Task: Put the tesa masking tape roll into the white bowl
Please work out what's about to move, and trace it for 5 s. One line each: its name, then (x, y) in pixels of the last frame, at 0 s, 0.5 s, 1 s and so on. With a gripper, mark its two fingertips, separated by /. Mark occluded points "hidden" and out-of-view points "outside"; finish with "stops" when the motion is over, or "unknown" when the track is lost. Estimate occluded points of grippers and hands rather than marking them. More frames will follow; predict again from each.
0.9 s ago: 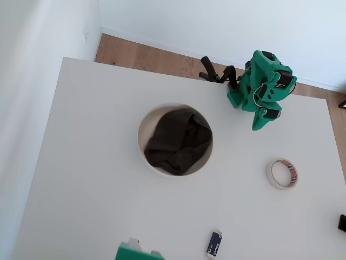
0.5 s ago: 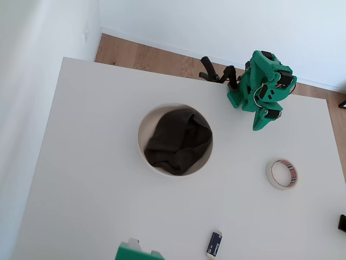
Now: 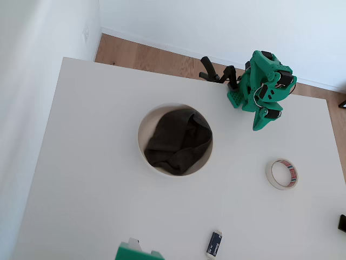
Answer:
white masking tape roll: (282, 174) (282, 174) (282, 174) (282, 174) (282, 174) (282, 174) (283, 173) (281, 168) (270, 144) (192, 120) (161, 133)
gripper: (253, 131)/(254, 131) (253, 139)/(253, 139) (262, 157)/(262, 157) (278, 167)/(279, 170) (281, 159)/(286, 170) (275, 158)/(277, 168) (274, 156)/(276, 162) (278, 159)/(279, 161) (284, 146)/(285, 147) (194, 121)/(194, 121) (171, 130)/(168, 130)

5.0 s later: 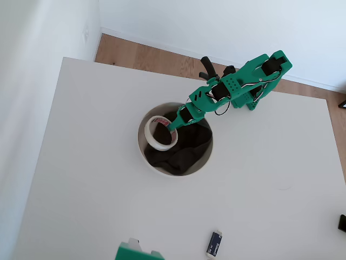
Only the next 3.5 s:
white masking tape roll: (161, 133) (157, 143) stops
gripper: (171, 130)/(168, 130) (174, 133)/(174, 133) (191, 134)/(191, 134) (276, 120)/(276, 120) (256, 126)/(256, 126) (259, 132)/(259, 132) (253, 134)/(253, 134) (250, 132)/(250, 132)

